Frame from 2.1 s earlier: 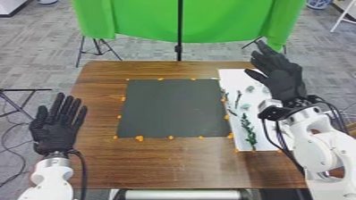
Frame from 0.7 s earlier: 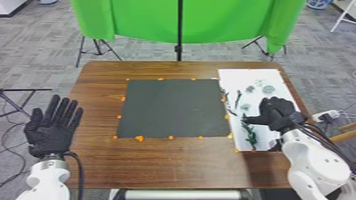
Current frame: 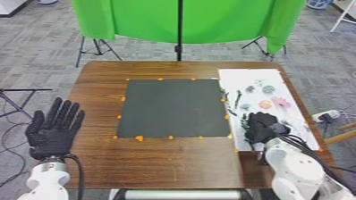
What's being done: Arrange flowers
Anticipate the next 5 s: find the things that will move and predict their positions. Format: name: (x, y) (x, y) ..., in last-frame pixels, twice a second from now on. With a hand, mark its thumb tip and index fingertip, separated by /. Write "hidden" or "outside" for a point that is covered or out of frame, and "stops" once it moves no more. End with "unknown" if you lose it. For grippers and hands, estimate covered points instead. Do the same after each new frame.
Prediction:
green leafy sprig: (249, 132) (248, 131) (238, 115) (194, 104) (161, 119) (154, 119) (146, 119) stops
left robot hand: (39, 112)/(58, 99) (39, 112)/(60, 99) (37, 115)/(57, 101) (39, 114)/(59, 101) (56, 106)/(76, 95) (62, 102)/(82, 92) (69, 98)/(88, 89) (70, 97)/(89, 89) (67, 100)/(86, 91) (65, 101)/(83, 92) (62, 101)/(79, 92)
right robot hand: (247, 135)/(251, 115) (248, 133)/(254, 114) (237, 118)/(244, 102) (193, 104)/(199, 90) (161, 116)/(168, 103) (153, 119)/(160, 105) (145, 122)/(152, 106) (140, 125)/(147, 109) (135, 128)/(144, 114) (131, 127)/(143, 113) (129, 120)/(145, 105)

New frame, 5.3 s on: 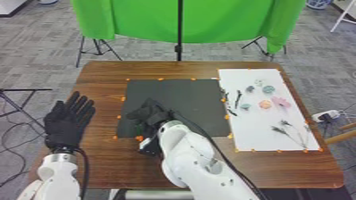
thin sprig with three olive flower heads: (293, 133) hidden hidden (293, 133) (291, 130) (289, 124) (246, 111) (196, 110) (167, 121) (164, 123) (165, 124)
left robot hand: (60, 102)/(77, 92) (54, 99)/(62, 91) (47, 101)/(55, 92) (40, 104)/(52, 93) (37, 106)/(51, 94) (37, 108)/(52, 96) (43, 109)/(58, 98) (52, 107)/(67, 97) (60, 103)/(74, 94) (60, 103)/(75, 94) (54, 107)/(69, 96)
right robot hand: (127, 116)/(146, 101) (195, 94)/(208, 86) (245, 100)/(256, 93) (282, 124)/(294, 114) (296, 130)/(308, 120) (294, 125)/(306, 115) (250, 112)/(260, 103) (199, 110)/(208, 100) (171, 119)/(180, 109) (167, 122)/(176, 111) (194, 110)/(205, 98)

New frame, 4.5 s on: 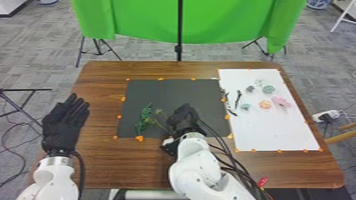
dark green forked twig: (231, 102) (231, 102) (231, 102) (231, 102) hidden hidden hidden hidden hidden (232, 103) (223, 99)
left robot hand: (60, 103)/(75, 94) (54, 107)/(69, 96) (48, 110)/(64, 99) (46, 112)/(62, 102) (46, 112)/(63, 102) (45, 113)/(62, 102) (44, 114)/(62, 103) (46, 112)/(64, 102) stops
right robot hand: (167, 122)/(176, 111) (194, 110)/(205, 98) (221, 98)/(234, 84) (221, 102)/(235, 87) (223, 103)/(231, 86) (225, 101)/(233, 83) (226, 99)/(236, 81) (227, 103)/(233, 86) (227, 106)/(231, 90) (228, 102)/(236, 87) (223, 95)/(231, 83)

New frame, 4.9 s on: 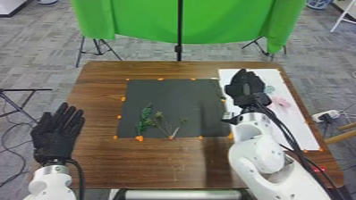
dark green forked twig: (226, 95) (211, 115) (204, 124) (202, 124) (201, 125) (200, 125) (200, 124) (200, 124) (200, 124) (200, 124) hidden
right robot hand: (226, 90)/(234, 78) (212, 115)/(220, 100) (205, 128)/(213, 111) (203, 131)/(212, 113) (204, 130)/(213, 112) (203, 128)/(214, 111) (219, 115)/(230, 102) (235, 111)/(242, 98) (238, 113)/(243, 98) (237, 110)/(241, 96) (203, 104)/(205, 90)

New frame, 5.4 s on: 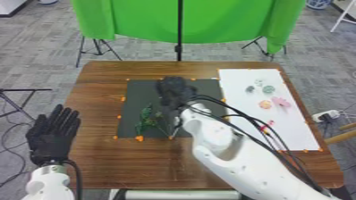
peach flower: (265, 104) (265, 104) (265, 104) (265, 104) (265, 104) hidden (266, 105) (251, 101) hidden hidden hidden
left robot hand: (42, 116)/(60, 105) (46, 110)/(64, 100) (50, 106)/(68, 97) (48, 109)/(65, 100) (44, 118)/(62, 108) (43, 120)/(61, 110) (43, 121)/(60, 111) (42, 122)/(59, 112) (50, 119)/(67, 110) (55, 112)/(71, 103) (55, 110)/(72, 101)
right robot hand: (160, 98)/(158, 84) (138, 109)/(132, 98) (120, 119)/(113, 108) (135, 112)/(131, 98) (209, 82)/(212, 67) (255, 99)/(259, 87) (262, 108)/(265, 97) (249, 103)/(252, 91) (187, 94)/(188, 80) (152, 94)/(149, 79) (145, 96)/(142, 79)

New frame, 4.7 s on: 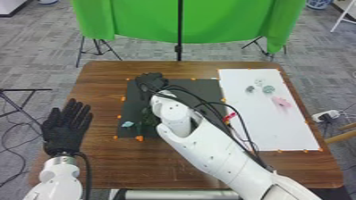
large pink flower: (281, 103) (281, 103) (281, 103) (281, 103) (281, 103) (280, 104) (230, 100) (162, 96) (152, 102) (148, 108) (151, 114)
left robot hand: (56, 109)/(72, 99) (54, 111)/(71, 101) (53, 113)/(70, 103) (50, 116)/(67, 106) (47, 118)/(64, 108) (46, 121)/(64, 110) (47, 122)/(65, 112) (48, 122)/(67, 112) (51, 119)/(69, 110) stops
right robot hand: (142, 94)/(137, 81) (147, 96)/(145, 78) (153, 98)/(154, 76) (215, 97)/(219, 79) (276, 97)/(283, 84) (275, 102)/(279, 90) (229, 101)/(228, 88) (167, 98)/(161, 84) (156, 103)/(149, 91) (150, 107)/(144, 96) (153, 113)/(149, 101)

